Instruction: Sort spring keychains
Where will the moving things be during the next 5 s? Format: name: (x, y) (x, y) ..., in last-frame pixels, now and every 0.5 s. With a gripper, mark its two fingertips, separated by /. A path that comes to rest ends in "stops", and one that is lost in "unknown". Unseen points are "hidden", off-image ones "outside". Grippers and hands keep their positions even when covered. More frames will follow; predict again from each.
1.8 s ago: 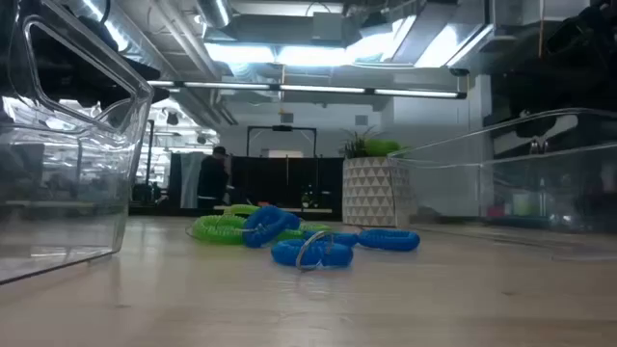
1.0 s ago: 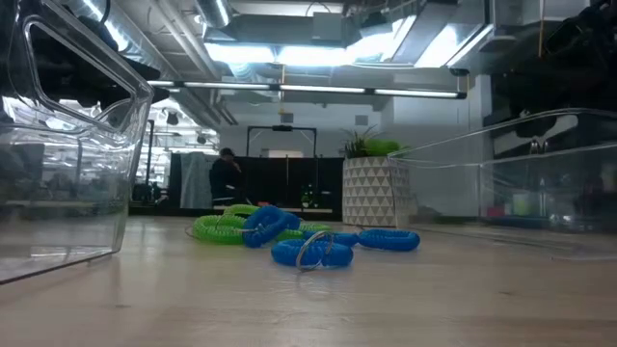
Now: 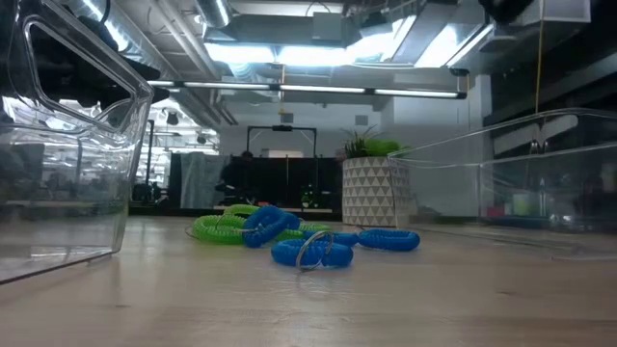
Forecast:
blue spring keychain: (389, 240) (389, 240) (389, 240) (389, 240) (389, 240) (389, 240) (389, 240) (389, 240) (384, 237) (377, 235) (324, 145)
blue spring keychain: (330, 239) (330, 239) (330, 239) (330, 239) (330, 239) (330, 239) (330, 239) (330, 239) (327, 237) (319, 237) (315, 237)
robot's right gripper: outside outside outside/(411, 5) (410, 58)/(396, 80) (403, 136)/(386, 145) (396, 209)/(377, 206) (375, 213)/(360, 210) (384, 258)/(367, 252) (379, 263)/(373, 261) (367, 240)/(366, 240) (319, 151)/(318, 152)

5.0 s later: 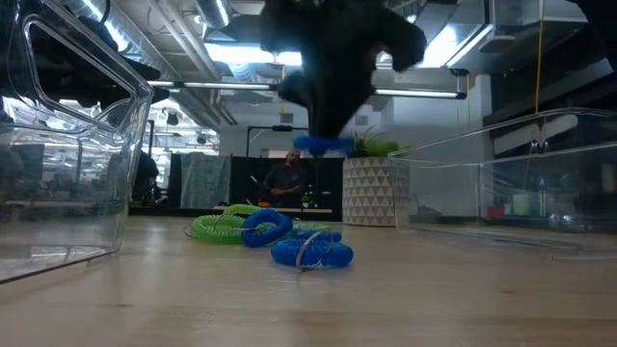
blue spring keychain: (324, 145) (328, 34) (371, 2) hidden (479, 45) (475, 106) (470, 167) (477, 205) (481, 226) (475, 228) (474, 228)
robot's right gripper: (319, 151)/(318, 152) (326, 46)/(324, 47) (362, 7)/(361, 9) (397, 2)/(396, 4) (476, 63)/(474, 65) (488, 152)/(486, 153) (472, 187)/(469, 187) (474, 189)/(469, 188) (495, 192)/(481, 188) (475, 186)/(460, 187) (429, 103)/(418, 117)

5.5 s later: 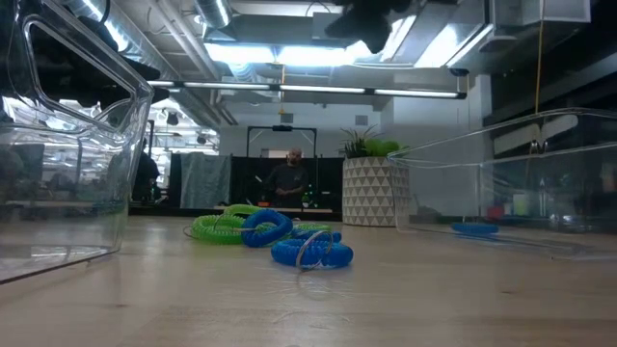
blue spring keychain: (315, 237) (315, 237) (315, 237) (314, 237) (312, 237) (314, 238) (315, 238) (318, 238) (330, 233) (338, 229) hidden
robot's right gripper: (333, 1)/(326, 32) (320, 67)/(310, 91) (336, 155)/(318, 169) (364, 222)/(326, 215) (360, 243)/(325, 233) (314, 205)/(287, 198) (340, 257)/(311, 247) (348, 264)/(328, 257) (342, 262)/(341, 261) (338, 203)/(338, 203) (292, 71)/(292, 72)

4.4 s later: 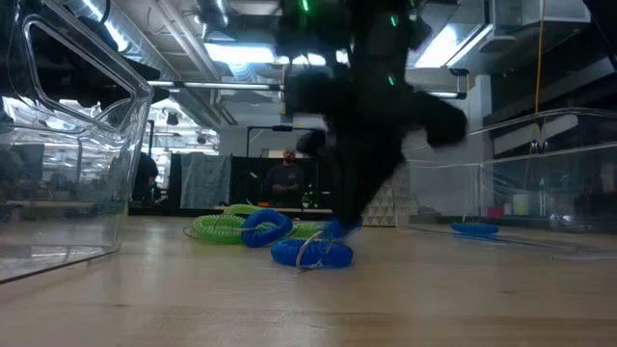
blue spring keychain: (338, 229) hidden hidden hidden (362, 1) hidden hidden (476, 8) (478, 36) (467, 70) (452, 85)
robot's right gripper: (345, 225)/(344, 225) (301, 103)/(301, 103) outside outside outside outside outside outside (490, 25)/(489, 26) (470, 62)/(470, 62) (447, 83)/(447, 84)

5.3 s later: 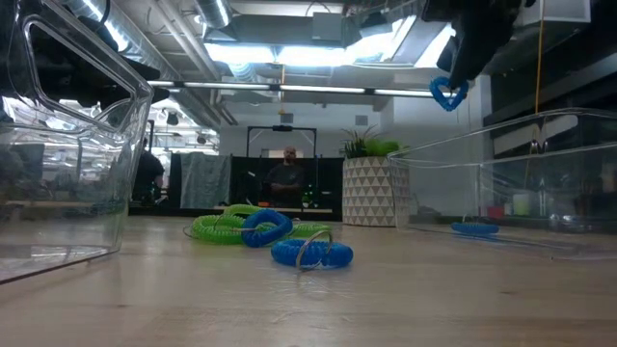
blue spring keychain: (449, 93) (457, 98) (506, 169) (504, 172) (500, 212) (497, 235) stops
robot's right gripper: (452, 87)/(451, 88) (460, 93)/(459, 94) (510, 161)/(509, 162) (503, 160)/(502, 161) (510, 154)/(496, 166) (454, 107)/(439, 128) outside/(366, 20) outside/(313, 24) (283, 36)/(274, 62) (288, 80)/(279, 97) (292, 82)/(283, 101)

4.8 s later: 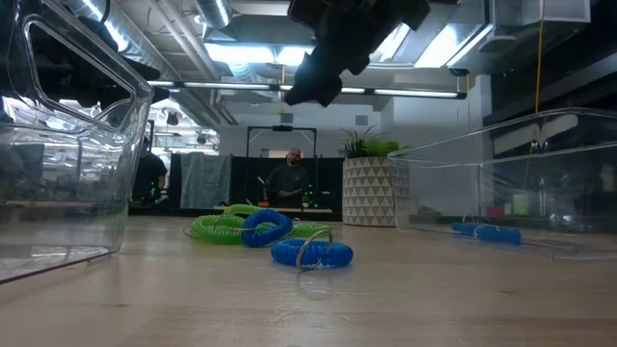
green spring keychain: (303, 231) (303, 231) (303, 231) (303, 231) (303, 231) (303, 231) (303, 232) (313, 231) (309, 212) (262, 142) (214, 69)
robot's left gripper: (169, 94)/(160, 77) (169, 94)/(160, 76) (169, 94)/(160, 77) (169, 94)/(160, 77) (169, 94)/(160, 77) (169, 94)/(160, 77) (169, 94)/(160, 77) (169, 94)/(160, 77) (169, 94)/(160, 77) (169, 93)/(160, 75) (174, 84)/(171, 58)
robot's right gripper: (298, 84)/(288, 102) (306, 86)/(296, 106) (320, 89)/(305, 110) (309, 163)/(298, 176) (308, 190)/(301, 192) (318, 218)/(309, 217) (320, 245)/(312, 241) (313, 244)/(313, 243) (313, 224)/(313, 225) (235, 129)/(235, 129) (193, 29)/(194, 30)

